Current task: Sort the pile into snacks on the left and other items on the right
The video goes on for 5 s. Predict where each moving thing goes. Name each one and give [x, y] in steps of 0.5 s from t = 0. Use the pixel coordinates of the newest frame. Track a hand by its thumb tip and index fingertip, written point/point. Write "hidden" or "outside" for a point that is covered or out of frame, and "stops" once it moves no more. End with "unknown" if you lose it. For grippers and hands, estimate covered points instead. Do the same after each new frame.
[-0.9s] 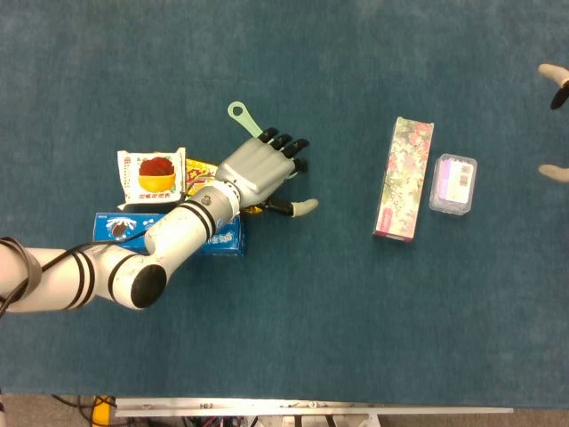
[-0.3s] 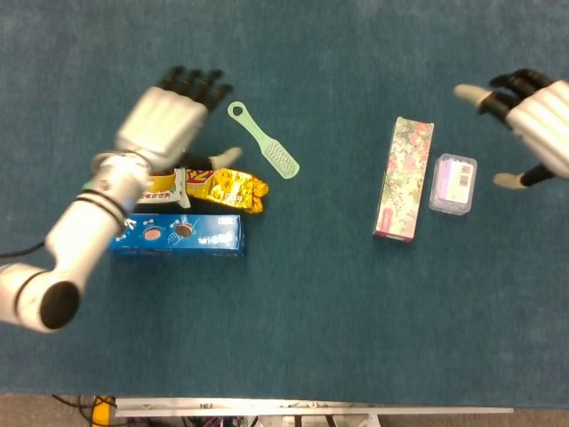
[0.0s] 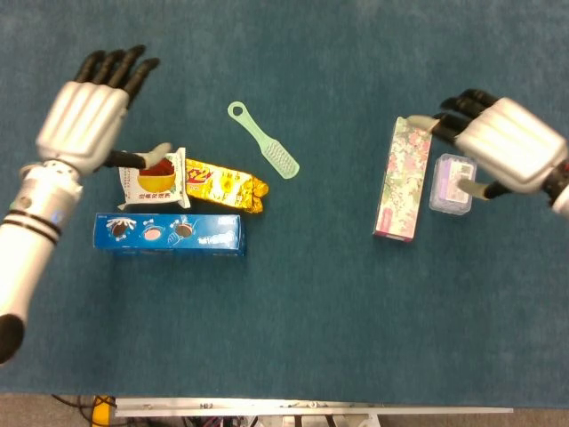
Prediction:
light green brush: [265, 142] [265, 142] [265, 142] [265, 142] [265, 142] [270, 144] [296, 151] [347, 160] [356, 161] [362, 161] [381, 165]
long floral box: [404, 179] [404, 179] [404, 179] [404, 179] [404, 179] [404, 179] [404, 179] [406, 180] [407, 180] [407, 181] [417, 183]
left robot hand: [170, 147]/[158, 61] [131, 167]/[110, 87] [106, 173]/[84, 101] [100, 175]/[78, 106] [95, 174]/[73, 109] [91, 176]/[69, 111] [99, 178]/[78, 114] [114, 181]/[95, 117] [114, 184]/[96, 120] [119, 185]/[102, 123] [129, 186]/[113, 125]
right robot hand: [459, 183]/[407, 120] [388, 177]/[337, 148] [341, 175]/[294, 153] [319, 181]/[277, 161] [299, 183]/[261, 165] [300, 178]/[264, 159] [321, 181]/[284, 160] [373, 188]/[336, 167] [367, 184]/[326, 162] [385, 187]/[344, 165] [416, 193]/[376, 169]

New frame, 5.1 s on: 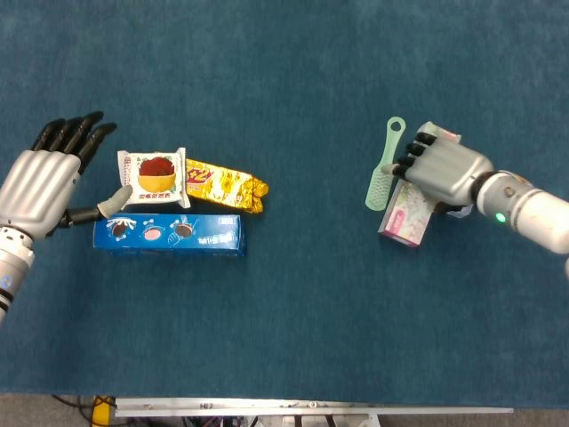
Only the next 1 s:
left robot hand: [131, 187]/[116, 125] [121, 179]/[102, 114] [75, 181]/[61, 94]
right robot hand: [423, 194]/[382, 170] [429, 169]/[390, 130] [516, 138]/[488, 74]

